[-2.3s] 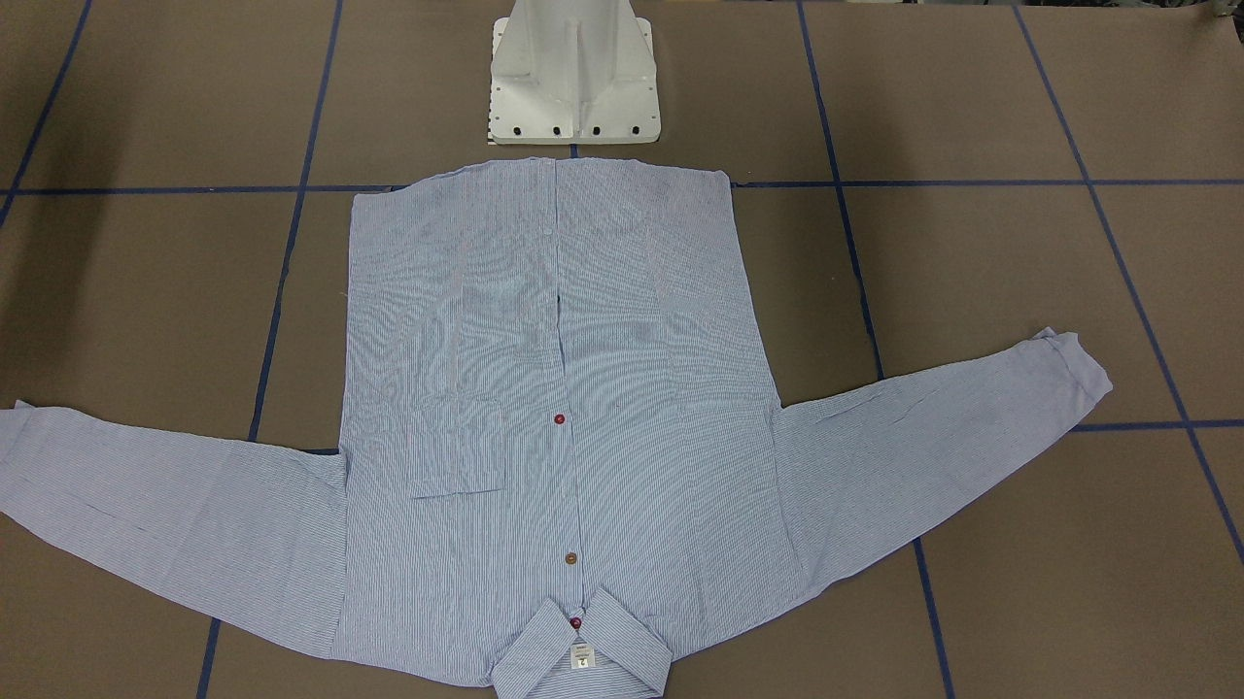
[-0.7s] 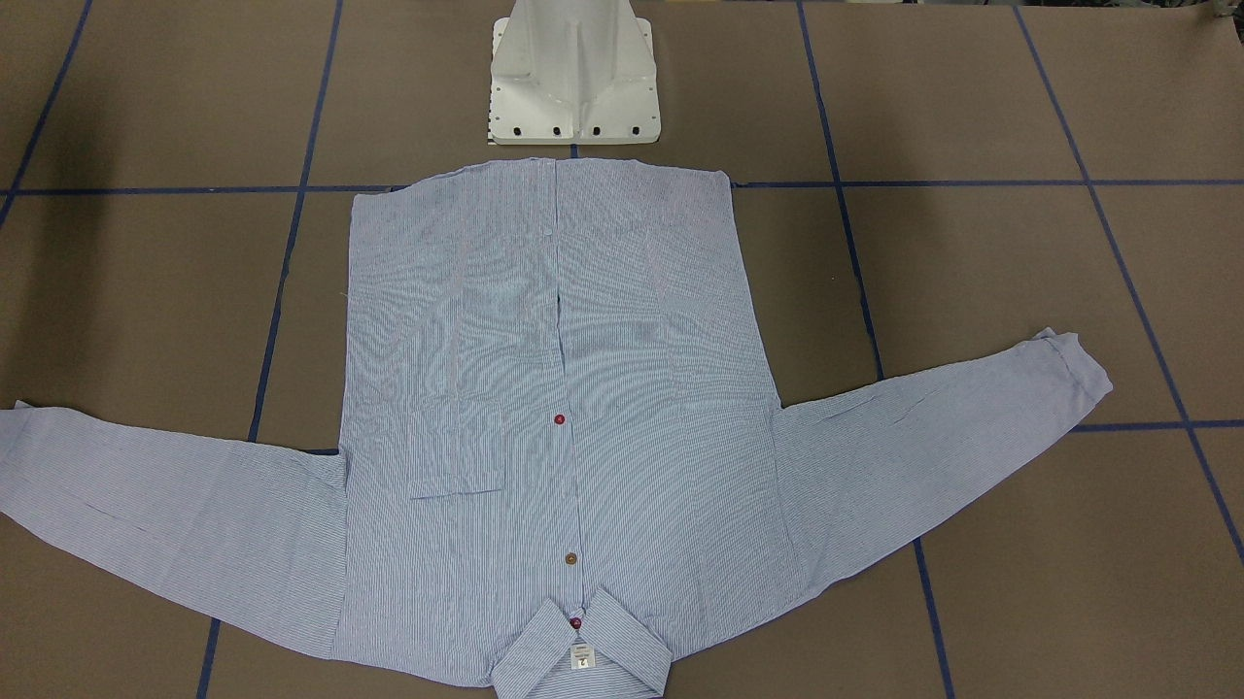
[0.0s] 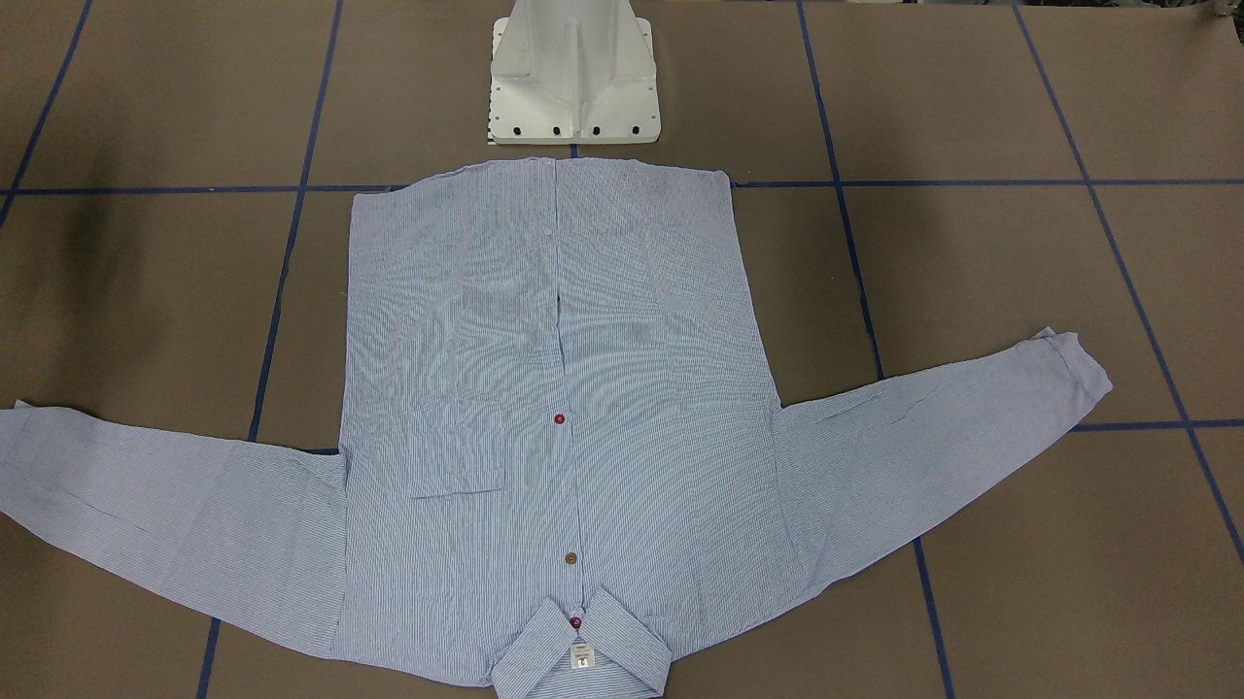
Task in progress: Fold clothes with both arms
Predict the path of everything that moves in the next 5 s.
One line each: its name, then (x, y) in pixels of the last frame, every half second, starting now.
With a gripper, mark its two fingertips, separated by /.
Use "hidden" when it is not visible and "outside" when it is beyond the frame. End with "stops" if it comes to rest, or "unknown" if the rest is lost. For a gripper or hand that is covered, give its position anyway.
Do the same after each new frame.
robot's right gripper: outside (5, 372)/outside (31, 391)/outside (38, 396)/outside (38, 410)/outside (31, 411)/outside (30, 407)/outside (35, 406)/outside (32, 409)/outside (29, 415)/outside (2, 424)/(1, 425)

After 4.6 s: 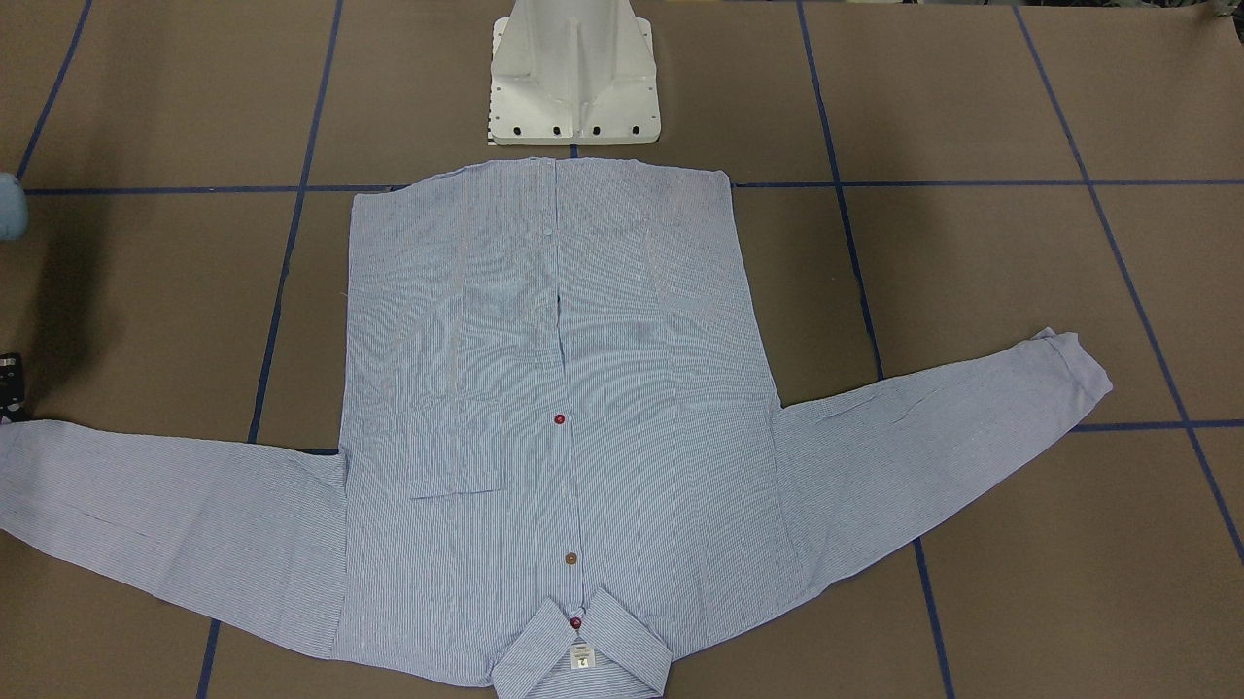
light blue striped shirt: (546, 445) (545, 446) (546, 446) (566, 445) (594, 441) (609, 438) stops
robot's right gripper: (22, 419)/outside outside outside (67, 417)/(65, 417) (275, 407)/(273, 407) (429, 403)/(427, 403) (541, 392)/(540, 392) (647, 399)/(592, 401) (641, 424)/(557, 431) (611, 465)/(533, 473) (609, 465)/(542, 466)

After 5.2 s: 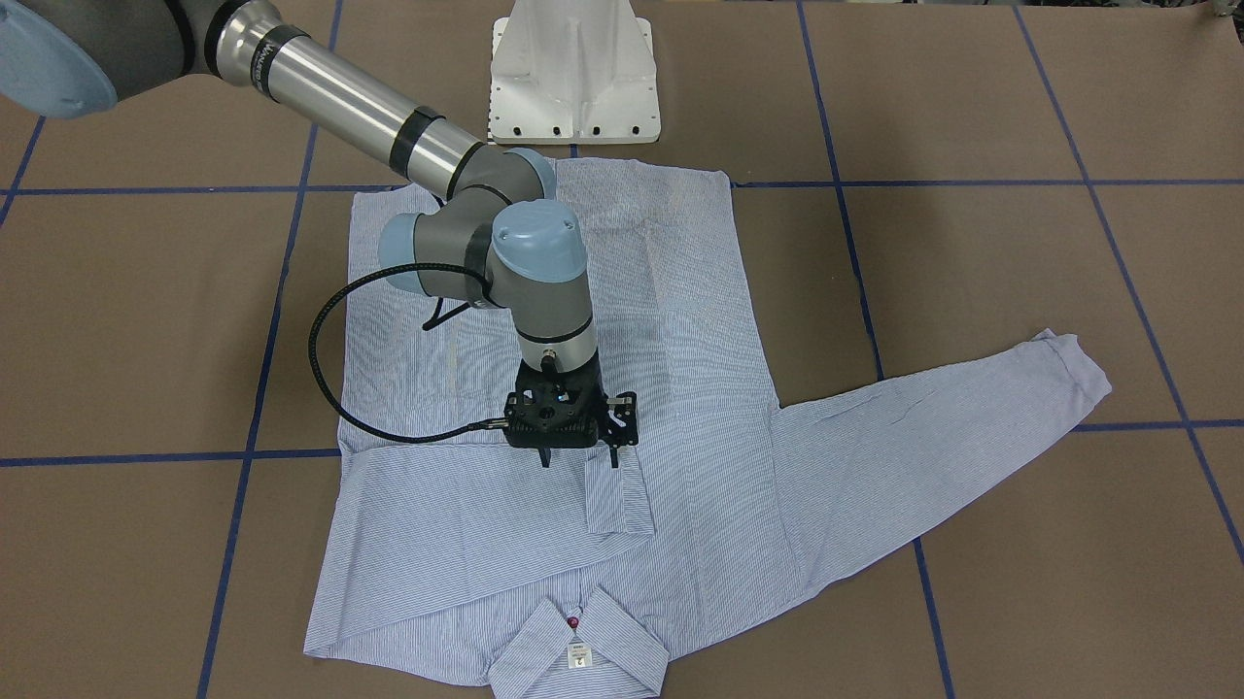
robot's right gripper: (613, 465)/(550, 465) (635, 467)/(580, 465) (679, 459)/(634, 458) (756, 434)/(713, 436) (750, 445)/(697, 445) (662, 491)/(610, 491) (621, 495)/(572, 495) (618, 473)/(576, 472) (623, 464)/(599, 464) (634, 458)/(631, 458) (666, 447)/(661, 447)

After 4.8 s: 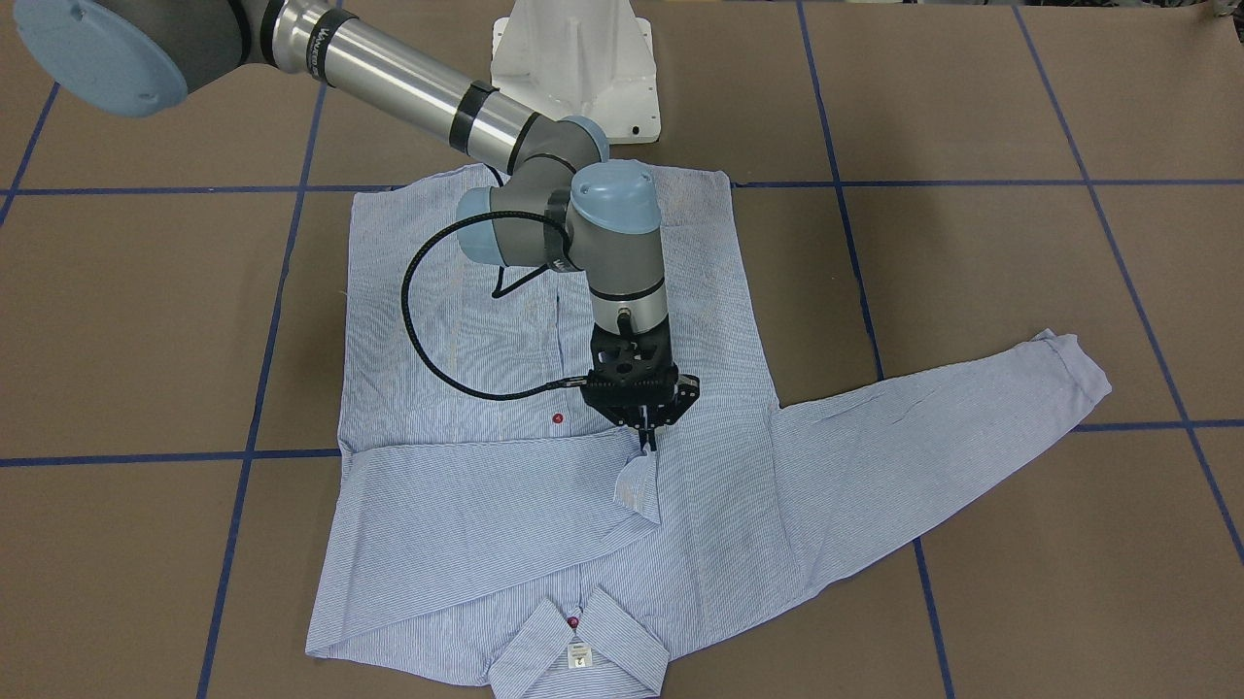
robot's left gripper: outside outside outside outside outside outside outside/(1199, 291) (1191, 335)/(1125, 325) (1132, 343)/(1075, 337) (1109, 340)/(1058, 334) (1097, 339)/(1048, 335)
robot's right gripper: (650, 449)/(646, 449) (689, 446)/(672, 447) (706, 443)/(682, 444) (704, 450)/(667, 452) (608, 424)/(522, 426) (319, 362)/(215, 381) (13, 297)/outside outside stops

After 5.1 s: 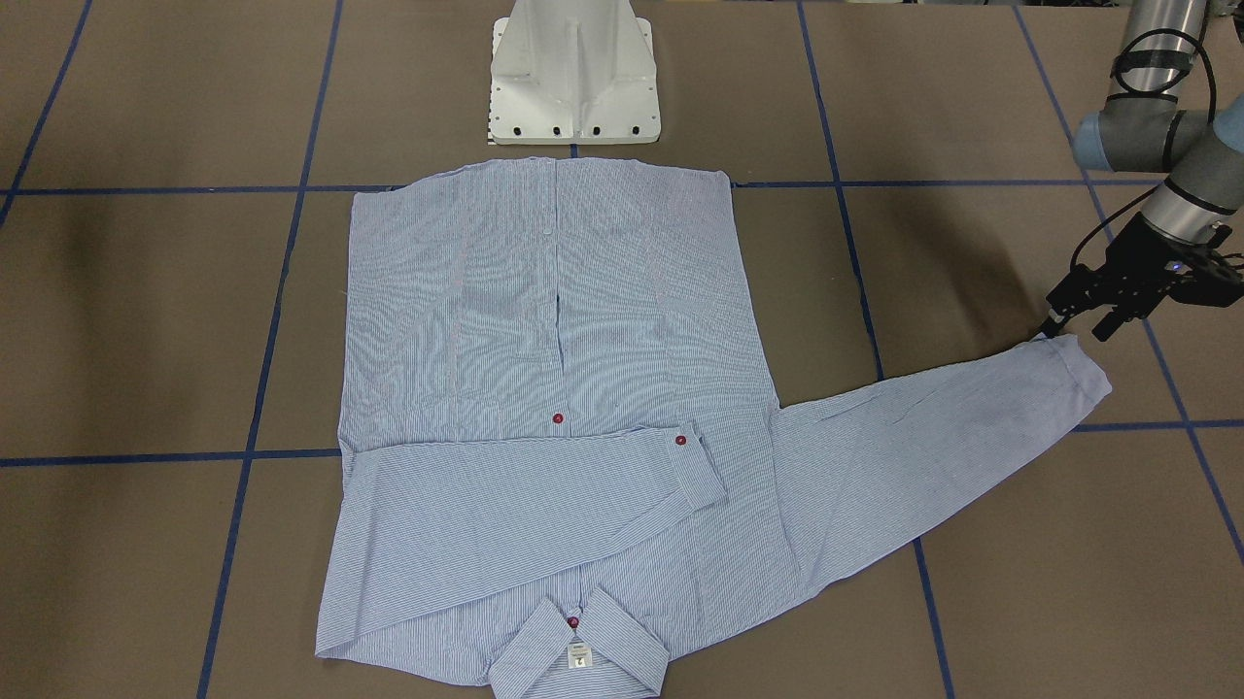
light blue striped shirt: (620, 433) (620, 433) (620, 433) (620, 433) (620, 433) (616, 434) (612, 435) (586, 433) (576, 431) (568, 429) (561, 427)
robot's left gripper: (1095, 339)/(1045, 335) (1078, 338)/(1031, 334) (1067, 341)/(1036, 338) (1061, 338)/(1041, 336) (1051, 335)/(1050, 335) (1021, 324)/(1021, 324) (960, 347)/(959, 347) (824, 356)/(823, 356) (667, 353)/(666, 353) (580, 375)/(579, 375) (527, 382)/(524, 382)

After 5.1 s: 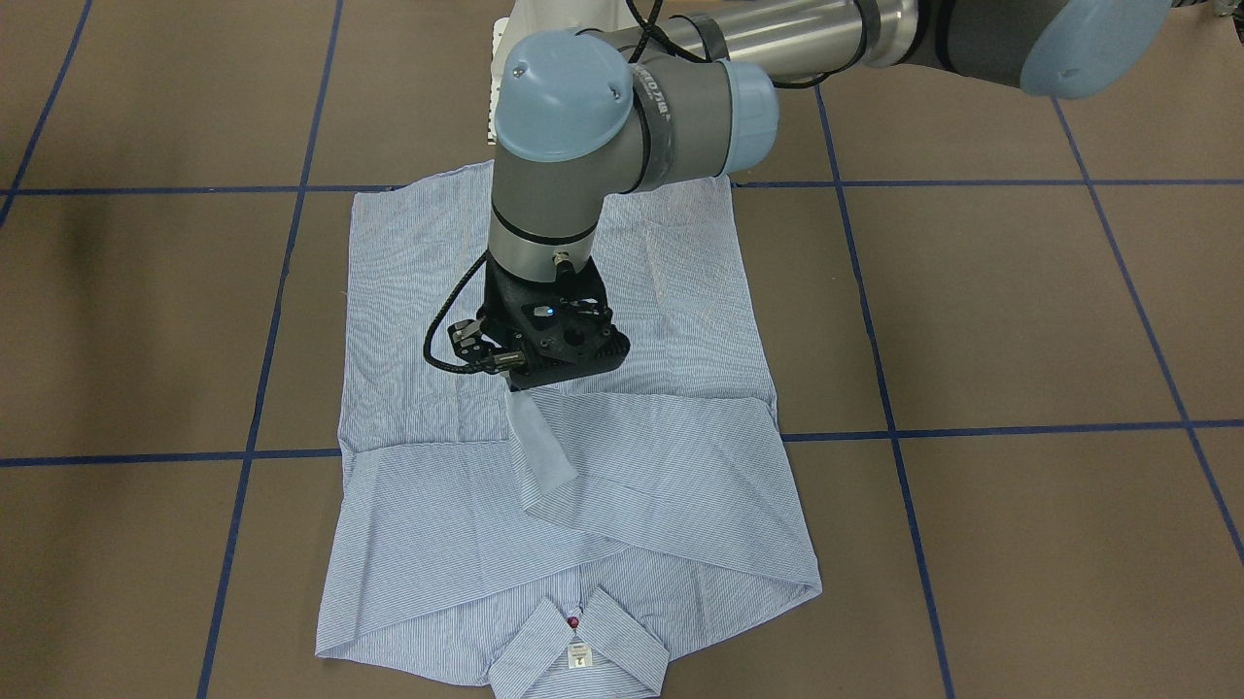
robot's left gripper: (521, 382)/(518, 383) (486, 380)/(438, 391) (486, 349)/(400, 360) (635, 276)/(558, 271) (745, 202)/(675, 190) (789, 185)/(727, 173) (773, 196)/(716, 193) (746, 204)/(694, 205) (735, 202)/(699, 203) (734, 195)/(700, 195) (736, 192)/(703, 193)
robot's right gripper: outside outside outside (86, 277)/outside (253, 219)/(179, 228) (318, 193)/(249, 196) (332, 191)/(263, 193) stops

